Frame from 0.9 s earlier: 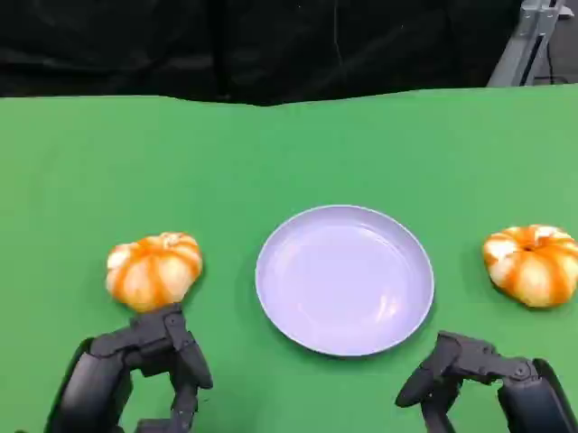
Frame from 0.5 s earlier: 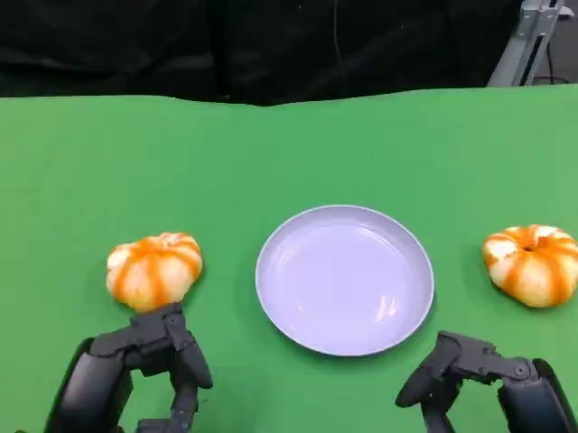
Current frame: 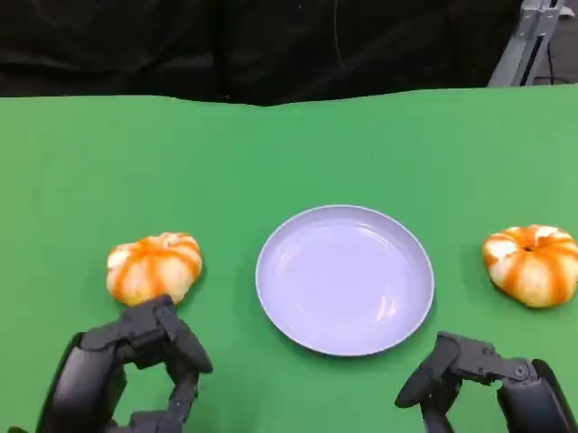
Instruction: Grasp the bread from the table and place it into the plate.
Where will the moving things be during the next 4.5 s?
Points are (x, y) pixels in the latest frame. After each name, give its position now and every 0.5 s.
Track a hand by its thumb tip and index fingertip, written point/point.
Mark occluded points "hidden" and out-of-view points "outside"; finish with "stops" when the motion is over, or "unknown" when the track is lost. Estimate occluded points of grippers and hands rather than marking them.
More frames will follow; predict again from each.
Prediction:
orange striped bread: (154, 272) (154, 271) (154, 270) (154, 270) (200, 214) (283, 211) (331, 246) (321, 277) (312, 287) (312, 288)
left robot hand: (188, 364)/(209, 370) (179, 341)/(199, 328) (171, 318)/(189, 286) (163, 294)/(180, 244) (210, 250)/(218, 206) (288, 251)/(302, 203) (312, 277)/(357, 223) (306, 272)/(359, 204) (283, 277)/(323, 209) (260, 288)/(289, 226)
right robot hand: (433, 390)/(399, 403) (431, 391)/(397, 404) (429, 392)/(394, 405) (427, 393)/(392, 406) (426, 393)/(390, 407) (425, 393)/(389, 407) (425, 393)/(389, 407) (424, 393)/(387, 407) stops

